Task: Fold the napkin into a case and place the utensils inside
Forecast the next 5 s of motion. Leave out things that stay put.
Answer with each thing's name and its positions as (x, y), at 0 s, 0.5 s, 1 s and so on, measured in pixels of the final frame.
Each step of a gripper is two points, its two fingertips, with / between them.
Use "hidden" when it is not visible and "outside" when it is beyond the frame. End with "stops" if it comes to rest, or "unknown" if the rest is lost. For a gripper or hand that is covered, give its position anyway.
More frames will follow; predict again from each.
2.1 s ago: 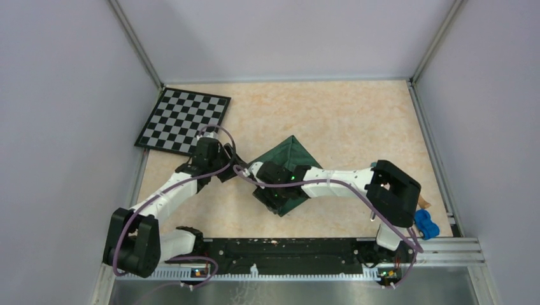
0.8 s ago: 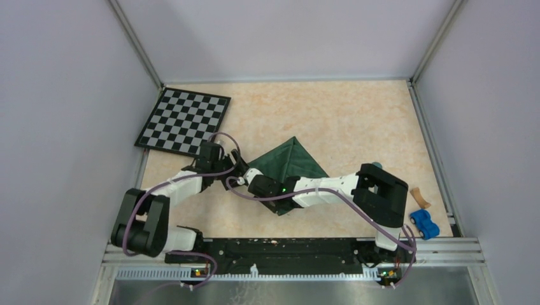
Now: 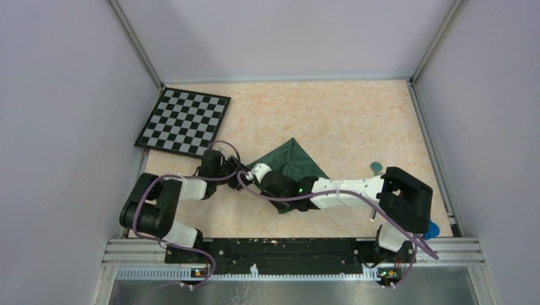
dark green napkin: (288, 175) (288, 175) (254, 180) (193, 187) (224, 195) (237, 193) stops
robot's left gripper: (254, 179)/(257, 173) (254, 176)/(254, 176) (226, 161)/(226, 161) (208, 148)/(208, 148) (257, 169)/(257, 169) (259, 155)/(278, 153) (256, 205)/(270, 207) (258, 214)/(264, 216) (267, 213)/(267, 213) (268, 216)/(272, 217) (259, 193)/(275, 195)
robot's right gripper: (274, 198)/(274, 198) (274, 199)/(274, 199) (239, 200)/(239, 200) (206, 190)/(206, 190) (259, 204)/(259, 204) (273, 208)/(278, 208) (272, 213)/(277, 213) (271, 215)/(273, 215) (270, 217)/(270, 217) (269, 216)/(271, 216) (279, 183)/(283, 185)

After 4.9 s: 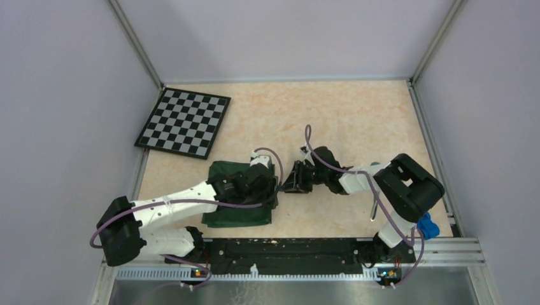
dark green napkin: (240, 195) (240, 195) (240, 195) (240, 195) (240, 195) (240, 195) (240, 195) (238, 196) (249, 189) (261, 183) (270, 179)
robot's left gripper: (260, 200)/(276, 202) (262, 162)/(270, 163) (264, 160)/(273, 161) (266, 165)/(272, 166) (269, 166)/(269, 166) (272, 165)/(272, 165) (263, 157)/(274, 158) (241, 168)/(257, 167) (241, 166)/(257, 164) (242, 159)/(256, 151) (237, 161)/(247, 155)
robot's right gripper: (280, 189)/(284, 190) (271, 165)/(274, 167) (274, 168)/(274, 168) (274, 168)/(274, 168) (273, 168)/(273, 168) (273, 168)/(273, 168) (276, 166)/(282, 168) (267, 165)/(272, 167) (277, 162)/(277, 162) (300, 151)/(303, 151) (297, 156)/(305, 156)

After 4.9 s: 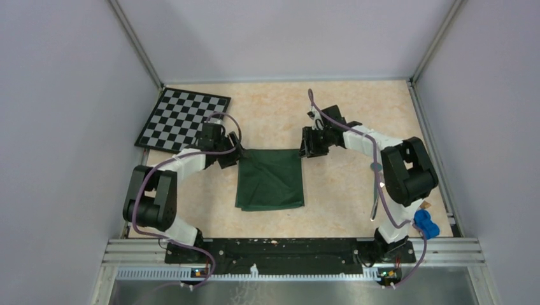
dark green napkin: (270, 179) (270, 179) (270, 179) (270, 179) (271, 178) (272, 178) (273, 179) (275, 181) (279, 182) stops
robot's left gripper: (237, 162)/(248, 156) (234, 156)/(241, 151) (240, 153)/(244, 151) (239, 153)/(240, 153) (232, 154)/(238, 150) (246, 154)/(251, 150) (247, 155)/(256, 150) (246, 153)/(260, 148) (247, 174)/(261, 170) (239, 185)/(254, 180) (236, 188)/(252, 182)
robot's right gripper: (299, 156)/(307, 156) (297, 150)/(303, 151) (298, 150)/(300, 150) (299, 149)/(299, 149) (300, 146)/(304, 147) (295, 176)/(299, 176) (302, 200)/(306, 199) (302, 197)/(306, 197) (310, 200)/(317, 200) (312, 199)/(322, 199) (320, 204)/(320, 204)

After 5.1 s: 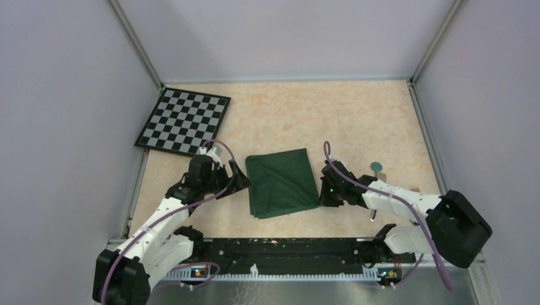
robot's left gripper: (236, 190)/(252, 183) (235, 195)/(252, 189) (258, 202)/(272, 198) (241, 184)/(260, 179) (203, 164)/(222, 154) (197, 167)/(216, 158) (195, 168)/(215, 159) (213, 172)/(234, 164) (238, 179)/(253, 165) (253, 175)/(263, 163) (254, 169)/(256, 167)
robot's right gripper: (320, 203)/(320, 203) (311, 202)/(319, 202) (318, 190)/(325, 189) (312, 176)/(331, 172) (262, 214)/(276, 206) (270, 216)/(283, 209) (275, 213)/(280, 210) (279, 209)/(279, 209) (276, 201)/(276, 201) stops

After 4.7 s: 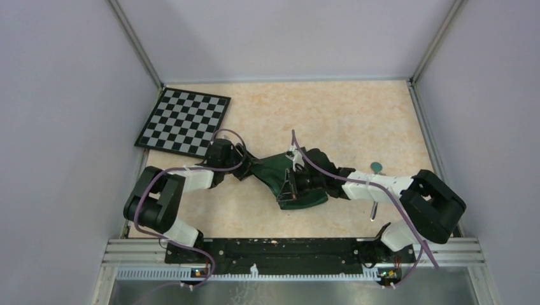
dark green napkin: (291, 179) (284, 182) (280, 187) (283, 189) (283, 188) (283, 188) (284, 188) (285, 188) (291, 191) (295, 192) (295, 192)
robot's left gripper: (255, 171)/(262, 162) (249, 170)/(249, 170) (235, 174)/(235, 174) (244, 177)/(244, 177) (246, 173)/(246, 173) (248, 174)/(248, 174) (250, 174)/(250, 174) (251, 173)/(251, 173) (249, 165)/(271, 157) (243, 164)/(261, 158) (253, 175)/(265, 168)
robot's right gripper: (278, 198)/(278, 198) (276, 202)/(276, 202) (268, 215)/(268, 215) (278, 216)/(278, 216) (278, 214)/(288, 206) (265, 197)/(278, 185) (260, 192)/(271, 182) (263, 186)/(263, 186) (272, 191)/(272, 191) (277, 190)/(277, 190) (277, 190)/(277, 190)

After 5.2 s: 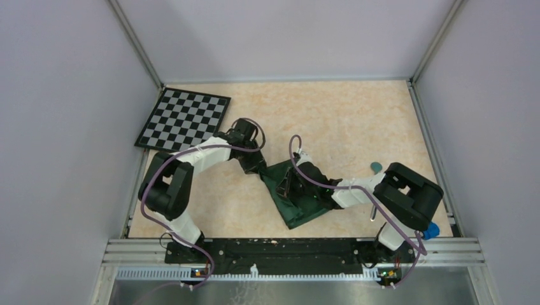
robot's left gripper: (259, 172)/(266, 167) (251, 174)/(251, 174) (259, 174)/(259, 174) (262, 176)/(262, 176) (252, 167)/(272, 157) (240, 177)/(256, 171) (244, 180)/(255, 176) (247, 186)/(255, 183) (254, 185)/(258, 183) (261, 176)/(262, 175) (263, 174)/(263, 174)
robot's right gripper: (276, 189)/(276, 189) (264, 195)/(264, 195) (274, 194)/(274, 194) (280, 191)/(280, 191) (282, 193)/(282, 193) (276, 191)/(282, 191) (263, 180)/(275, 175) (269, 173)/(270, 172) (267, 172)/(267, 172) stops

